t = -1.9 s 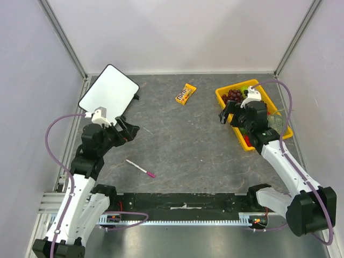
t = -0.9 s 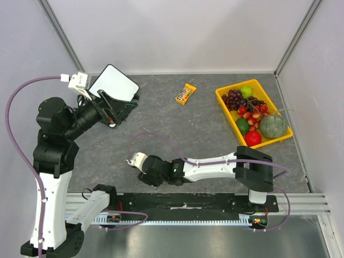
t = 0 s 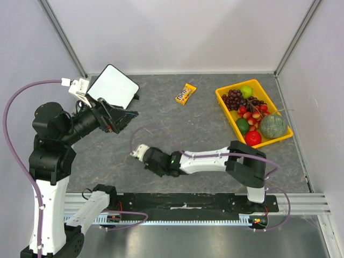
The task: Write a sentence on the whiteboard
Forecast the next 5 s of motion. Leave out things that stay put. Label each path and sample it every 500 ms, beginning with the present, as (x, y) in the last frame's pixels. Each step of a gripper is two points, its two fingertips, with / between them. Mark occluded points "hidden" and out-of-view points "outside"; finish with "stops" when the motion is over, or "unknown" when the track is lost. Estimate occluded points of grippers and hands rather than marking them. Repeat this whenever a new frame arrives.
white marker with magenta cap: hidden hidden (168, 137) hidden hidden hidden hidden (171, 135) (173, 137) (175, 137) (176, 132)
robot's left gripper: (124, 107)/(137, 111) (135, 107)/(146, 117) (178, 127)/(183, 145) (171, 136)/(173, 154) (168, 145)/(168, 148) (169, 147)/(169, 148) (171, 150)/(171, 151) (182, 140)/(182, 141) (186, 144)/(186, 145) (185, 145)/(186, 146) (171, 143)/(175, 153)
robot's right gripper: (157, 167)/(157, 167) (175, 138)/(175, 138) (186, 145)/(186, 145) (187, 148)/(187, 148) (188, 149)/(188, 149) (187, 145)/(193, 137) (192, 130)/(203, 121) (185, 136)/(185, 123) (176, 134)/(175, 128) (175, 130)/(175, 130) (177, 127)/(177, 127)

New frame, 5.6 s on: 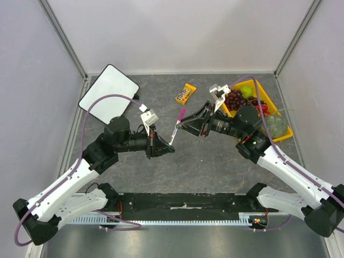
white marker with magenta cap: (177, 127) (181, 126) (183, 130) (183, 131) (183, 132) (183, 133) (186, 130) (190, 127) (196, 123) (199, 125) (199, 129)
robot's left gripper: (174, 149)/(174, 149) (176, 147)/(176, 147) (175, 154)/(175, 154) (175, 155)/(175, 155) (175, 155)/(175, 155) (175, 157)/(175, 157) (175, 158)/(175, 158) (164, 148)/(171, 159) (146, 135)/(161, 132) (135, 128)/(147, 119) (128, 126)/(139, 117)
robot's right gripper: (177, 125)/(179, 122) (178, 139)/(178, 126) (176, 136)/(175, 131) (176, 138)/(176, 136) (177, 141)/(176, 138) (177, 142)/(176, 141) (176, 142)/(176, 142) (176, 136)/(176, 136) (194, 125)/(194, 125) (196, 129)/(196, 129) (196, 132)/(196, 132)

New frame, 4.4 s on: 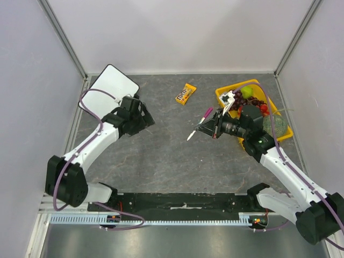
white marker with magenta cap: (199, 124) (199, 128) (199, 129) (198, 130) (199, 131) (199, 134) (199, 136) stops
robot's left gripper: (139, 131)/(153, 123) (130, 127)/(141, 118) (125, 122)/(136, 113) (132, 118)/(144, 112) (140, 109)/(151, 105) (141, 105)/(151, 101) (137, 106)/(147, 103) (140, 108)/(150, 106) (141, 106)/(151, 104) (138, 101)/(146, 98) (135, 98)/(141, 95)
robot's right gripper: (196, 127)/(196, 127) (196, 132)/(196, 132) (195, 133)/(195, 133) (195, 133)/(195, 133) (196, 135)/(196, 135) (197, 138)/(197, 138) (197, 139)/(197, 139) stops

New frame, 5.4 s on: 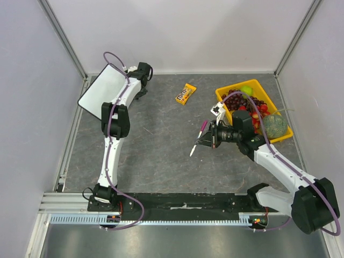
white marker with magenta cap: (198, 139) (199, 138) (199, 138) (201, 140) (203, 141) (206, 142) (209, 144) (210, 144) (209, 143) (207, 142) (206, 140)
small black-framed whiteboard: (108, 95) (118, 93) (128, 92) (140, 104) (147, 117) (154, 128) (158, 136) (159, 138) stops
robot's left gripper: (136, 98)/(138, 97) (137, 99)/(139, 98) (149, 110)/(151, 110) (158, 129)/(159, 129) (164, 143)/(165, 143) (169, 156)/(171, 156) (175, 164)/(176, 164) (175, 165)/(187, 164) (167, 163)/(183, 162) (136, 164)/(151, 160) (137, 172)/(148, 169)
robot's right gripper: (196, 142)/(196, 142) (196, 143)/(196, 143) (197, 142)/(197, 142) (199, 143)/(199, 143) (200, 144)/(200, 144) (203, 145)/(203, 145) (206, 148)/(206, 148) (207, 147)/(207, 147) (206, 146)/(206, 146) (205, 145)/(205, 145) (203, 143)/(203, 143)

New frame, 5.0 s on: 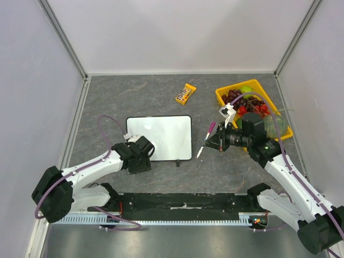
white marker with magenta cap: (206, 140) (206, 140) (205, 138) (205, 136) (205, 136) (204, 136) (203, 133) (201, 130) (200, 129) (199, 127) (196, 130)
small black-framed whiteboard: (159, 138) (158, 138) (160, 139) (169, 145) (171, 148) (173, 150) stops
robot's left gripper: (137, 172)/(148, 169) (142, 167)/(147, 166) (147, 167)/(148, 167) (157, 176)/(158, 176) (160, 180)/(162, 180) (160, 184)/(172, 183) (176, 165)/(189, 167) (180, 137)/(192, 139) (191, 143)/(197, 146) (193, 148)/(193, 148) (189, 151)/(189, 151)
robot's right gripper: (203, 143)/(203, 143) (203, 143)/(203, 143) (202, 141)/(202, 141) (202, 139)/(202, 139) (202, 139)/(202, 139) (202, 139)/(202, 139) (200, 137)/(200, 137) (197, 137)/(197, 137) (196, 134)/(196, 134) stops

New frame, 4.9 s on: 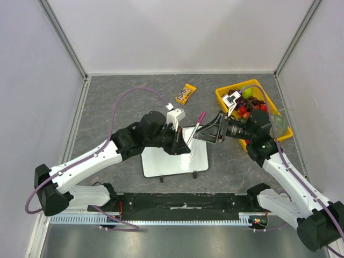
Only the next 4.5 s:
white marker with magenta cap: (196, 130) (196, 130) (198, 132) (197, 132) (202, 132) (200, 134) (200, 135) (200, 136) (201, 136) (203, 137)
small black-framed whiteboard: (174, 151) (174, 151) (174, 151) (174, 151) (174, 151) (174, 151) (174, 151) (177, 150) (182, 151) (186, 153)
robot's left gripper: (189, 151)/(189, 151) (189, 152)/(189, 152) (190, 154)/(190, 154) (185, 153)/(190, 158) (158, 171)/(171, 175) (155, 183)/(164, 184) (157, 180)/(165, 181) (163, 177)/(163, 177) (170, 179)/(171, 179) (174, 183)/(181, 184)
robot's right gripper: (194, 135)/(196, 132) (194, 136)/(195, 134) (191, 138)/(191, 137) (191, 138)/(191, 138) (196, 137)/(196, 136) (196, 137)/(196, 137) (196, 138)/(196, 138) (196, 138)/(197, 138) (197, 138)/(197, 138) (199, 140)/(199, 140)

